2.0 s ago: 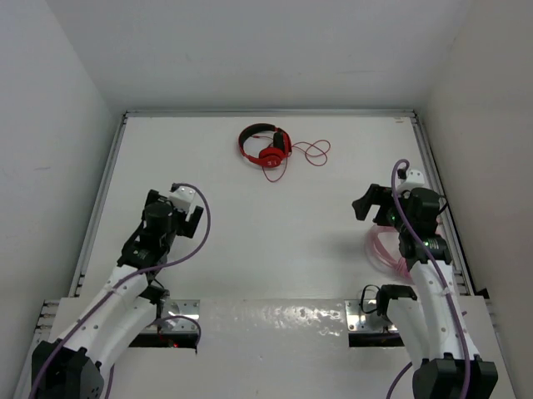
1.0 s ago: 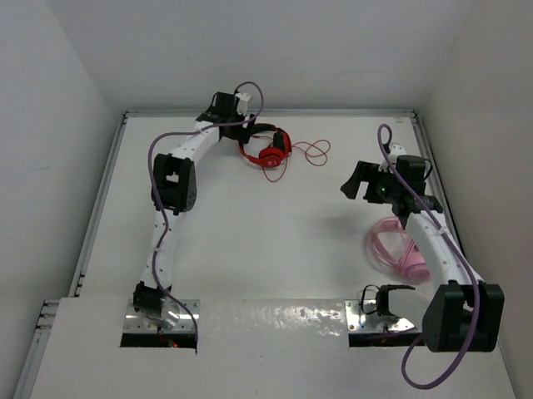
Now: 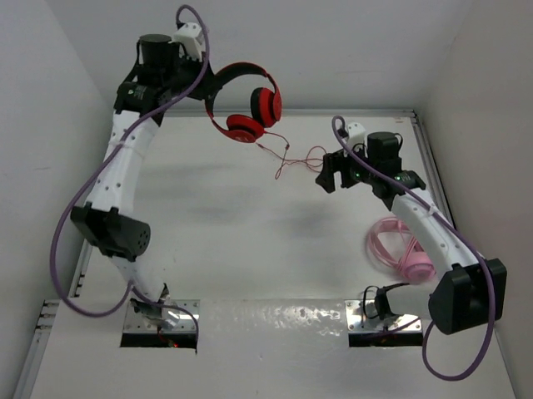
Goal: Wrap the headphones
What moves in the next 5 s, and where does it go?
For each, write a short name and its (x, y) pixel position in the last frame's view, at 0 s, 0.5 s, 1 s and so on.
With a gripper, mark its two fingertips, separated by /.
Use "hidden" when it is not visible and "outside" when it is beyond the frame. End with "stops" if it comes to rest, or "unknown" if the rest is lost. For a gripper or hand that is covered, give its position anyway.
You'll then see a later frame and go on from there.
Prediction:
red wired headphones: (247, 105) (246, 109) (247, 116) (247, 124) (251, 169) (261, 175) (261, 171) (255, 163) (246, 154) (250, 145) (241, 133)
robot's left gripper: (219, 85)/(219, 85) (213, 94)/(214, 94) (215, 105)/(215, 105) (213, 111)/(214, 111) (234, 146)/(234, 146) (249, 154)/(250, 154) (244, 151)/(245, 152) (207, 137)/(208, 137) (204, 147)/(205, 146) (212, 141)/(213, 140) (204, 129)/(205, 129)
robot's right gripper: (318, 178)/(339, 168) (279, 182)/(295, 168) (269, 181)/(284, 177) (285, 161)/(285, 161) (303, 96)/(303, 96) (294, 110)/(294, 110) (307, 126)/(307, 126) (314, 154)/(314, 154) (278, 156)/(278, 156) (226, 162)/(226, 162) (231, 174)/(231, 174)

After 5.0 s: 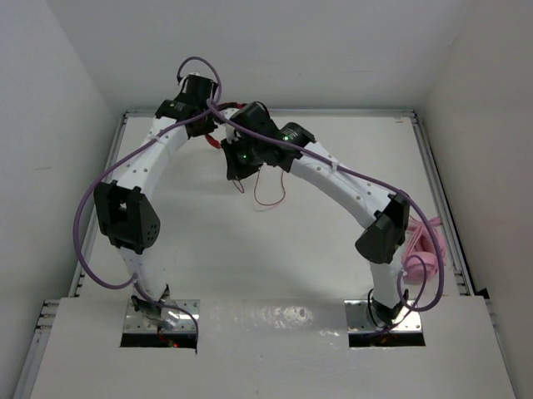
red wired headphones: (241, 133) (238, 153) (242, 139) (245, 125) (246, 109) (247, 98) (247, 100) (248, 102) (250, 146) (247, 167) (246, 153)
robot's left gripper: (204, 129)/(205, 129) (207, 134)/(208, 134) (210, 126)/(210, 126) (214, 133)/(215, 133) (211, 115)/(211, 115) (213, 101)/(213, 100) (212, 103)/(213, 103) (217, 104)/(217, 104) (224, 147)/(225, 147) (215, 146)/(215, 147) (211, 130)/(212, 130)
robot's right gripper: (231, 173)/(231, 173) (314, 131)/(314, 131) (249, 150)/(249, 150) (221, 153)/(224, 154) (220, 191)/(240, 177) (247, 210)/(262, 192) (218, 171)/(233, 165) (258, 150)/(258, 150) (296, 134)/(296, 134) (276, 137)/(276, 137) (239, 151)/(239, 151)

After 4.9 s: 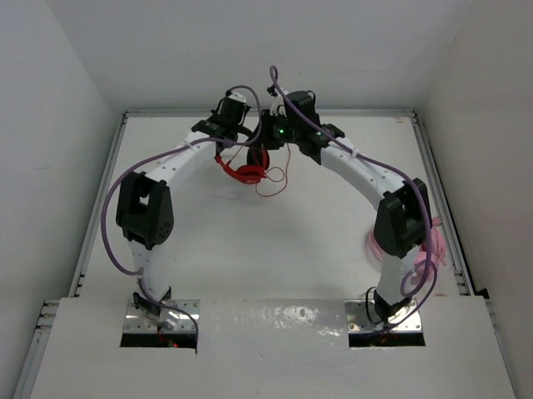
red wired headphones: (247, 160) (246, 132) (245, 105) (246, 99) (249, 100) (250, 99) (254, 90) (257, 82) (257, 86) (260, 98) (262, 128)
robot's left gripper: (211, 136)/(212, 136) (212, 116)/(213, 116) (205, 93)/(206, 93) (210, 90)/(211, 90) (215, 91)/(215, 91) (213, 91)/(213, 90) (215, 85)/(216, 85) (219, 76)/(219, 75) (221, 84)/(221, 83) (222, 83)/(222, 83) (234, 112)/(235, 112)
robot's right gripper: (246, 144)/(246, 144) (215, 168)/(217, 168) (232, 194)/(245, 187) (258, 197)/(279, 181) (270, 165)/(287, 149) (258, 197)/(268, 180) (229, 176)/(244, 169) (220, 183)/(236, 181) (242, 176)/(262, 165) (243, 158)/(248, 155) (290, 132)/(290, 132)

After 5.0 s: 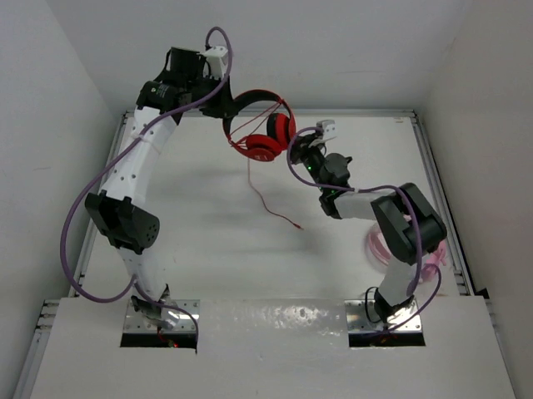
red wired headphones: (261, 127) (266, 160) (257, 167) (253, 156) (243, 144) (245, 126) (248, 107) (255, 96) (262, 88) stops
robot's left gripper: (234, 110)/(234, 110) (242, 131)/(243, 132) (236, 127)/(236, 128) (220, 106)/(221, 107) (208, 114)/(209, 115) (198, 105)/(200, 105) (205, 99)/(206, 98) (214, 89)/(215, 89) (224, 82)/(225, 82) (227, 80)/(229, 80) (229, 81)/(230, 81)
robot's right gripper: (288, 133)/(288, 133) (300, 139)/(300, 139) (297, 149)/(297, 149) (279, 141)/(279, 141) (246, 125)/(246, 125) (225, 117)/(225, 117) (216, 143)/(216, 143) (239, 200)/(255, 185) (270, 187)/(290, 176) (277, 173)/(299, 164) (284, 164)/(301, 163)

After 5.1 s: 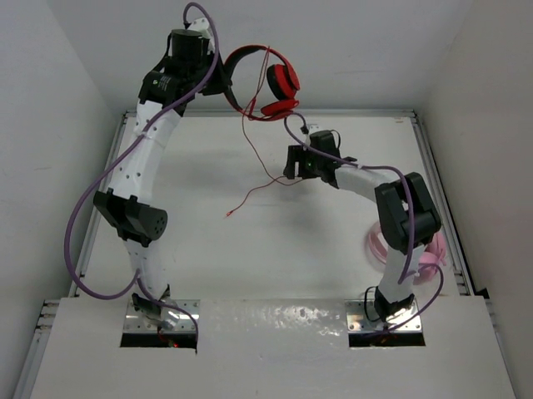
red wired headphones: (265, 85) (268, 96) (278, 123) (285, 163) (285, 176) (281, 177) (284, 177) (282, 172) (272, 167) (271, 156) (281, 140)
robot's left gripper: (229, 82)/(230, 82) (233, 91)/(234, 91) (247, 113)/(248, 113) (257, 145)/(258, 145) (254, 149)/(255, 149) (257, 152)/(258, 153) (264, 149)/(265, 150) (256, 145)/(257, 146) (251, 150)/(252, 150) (248, 141)/(249, 141) (249, 131)/(250, 131)
robot's right gripper: (287, 172)/(304, 171) (302, 197)/(302, 197) (320, 137)/(320, 137) (360, 89)/(360, 89) (365, 80)/(365, 80) (369, 86)/(369, 86) (380, 90)/(380, 90) (384, 97)/(384, 97) (321, 111)/(321, 111) (230, 202)/(230, 202) (229, 219)/(237, 199)

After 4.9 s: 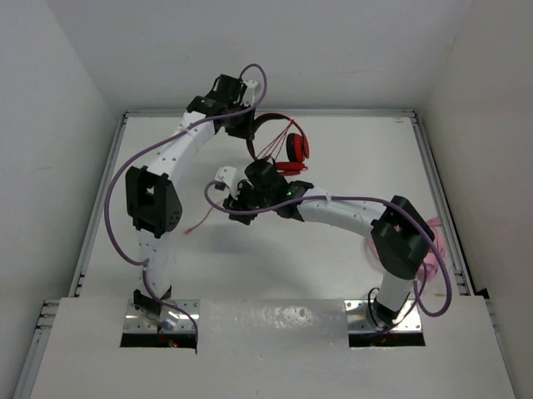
red wired headphones: (281, 145) (281, 123) (282, 115) (287, 101) (288, 92) (284, 99) (276, 143) (270, 159) (265, 167) (261, 167) (268, 173)
robot's left gripper: (250, 136)/(251, 136) (248, 114)/(249, 114) (248, 108)/(249, 108) (254, 101)/(255, 101) (258, 87)/(259, 86) (258, 90)/(259, 90) (257, 125)/(258, 126) (244, 142)/(245, 143) (242, 131)/(243, 132) (234, 130)/(235, 130) (240, 155)/(241, 155)
robot's right gripper: (231, 215)/(235, 204) (244, 207)/(248, 199) (272, 211)/(290, 200) (253, 175)/(267, 172) (248, 164)/(248, 164) (259, 181)/(259, 181) (304, 149)/(304, 149) (294, 156)/(294, 156) (295, 164)/(295, 164) (266, 148)/(266, 148) (276, 143)/(276, 143)

